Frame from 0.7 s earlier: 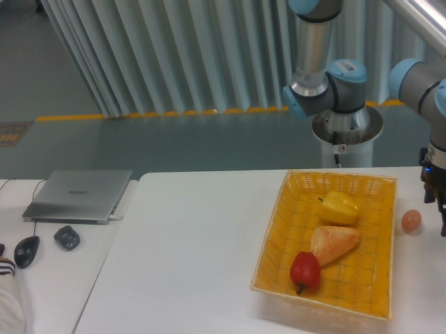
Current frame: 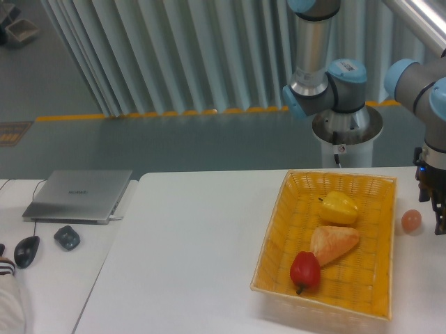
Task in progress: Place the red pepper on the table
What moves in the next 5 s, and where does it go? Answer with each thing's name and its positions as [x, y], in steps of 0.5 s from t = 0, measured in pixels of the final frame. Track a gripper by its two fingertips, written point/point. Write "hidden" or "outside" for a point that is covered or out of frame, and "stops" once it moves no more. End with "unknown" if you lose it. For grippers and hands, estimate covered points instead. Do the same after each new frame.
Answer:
red pepper: [305, 271] [305, 271] [305, 271] [305, 271] [305, 271] [305, 271] [305, 271] [306, 271] [308, 273] [302, 254] [374, 254]
gripper: [442, 231]/[425, 201] [430, 234]/[414, 204] [400, 233]/[377, 206] [348, 233]/[322, 210] [322, 245]/[291, 228] [323, 258]/[290, 244] [322, 266]/[290, 252] [326, 276]/[293, 262] [322, 275]/[309, 270] [311, 256]/[298, 251] [387, 258]/[371, 252]

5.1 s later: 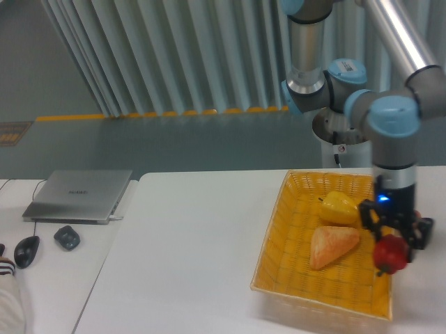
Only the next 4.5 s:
red pepper: [391, 254] [444, 252] [444, 261] [445, 270] [445, 277] stops
gripper: [407, 258]/[391, 251] outside outside outside outside outside outside/[434, 220] outside/[441, 196] outside/[442, 194] outside/[443, 198]

